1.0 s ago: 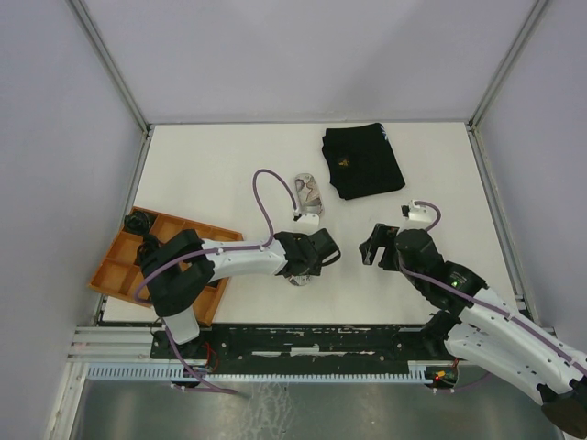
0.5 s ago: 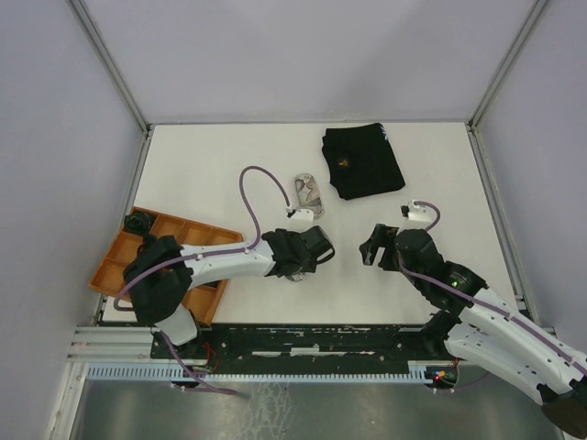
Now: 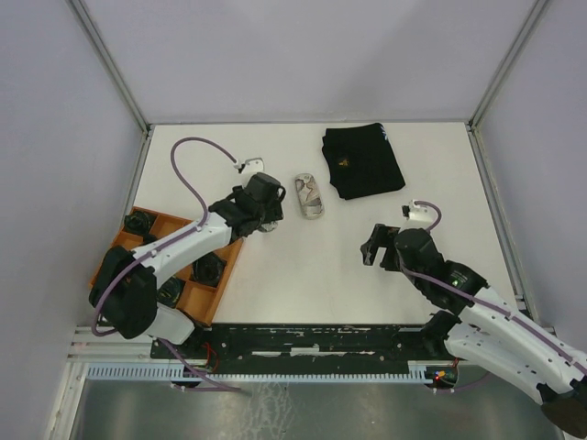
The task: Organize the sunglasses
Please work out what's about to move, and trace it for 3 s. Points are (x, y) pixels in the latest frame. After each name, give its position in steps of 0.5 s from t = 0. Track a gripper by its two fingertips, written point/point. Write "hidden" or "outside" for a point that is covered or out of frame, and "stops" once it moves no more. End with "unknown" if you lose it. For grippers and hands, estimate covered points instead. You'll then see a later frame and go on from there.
robot's left gripper: (256, 212)/(276, 209) (253, 206)/(272, 204) (257, 206)/(275, 204) (256, 207)/(275, 205) (255, 207)/(276, 205) (251, 201)/(278, 198) (231, 175)/(261, 169)
robot's right gripper: (362, 247)/(391, 250) (363, 247)/(392, 248) (363, 251)/(393, 252) (360, 253)/(389, 253) (363, 255)/(392, 254) (366, 251)/(395, 250) (384, 229)/(416, 226)

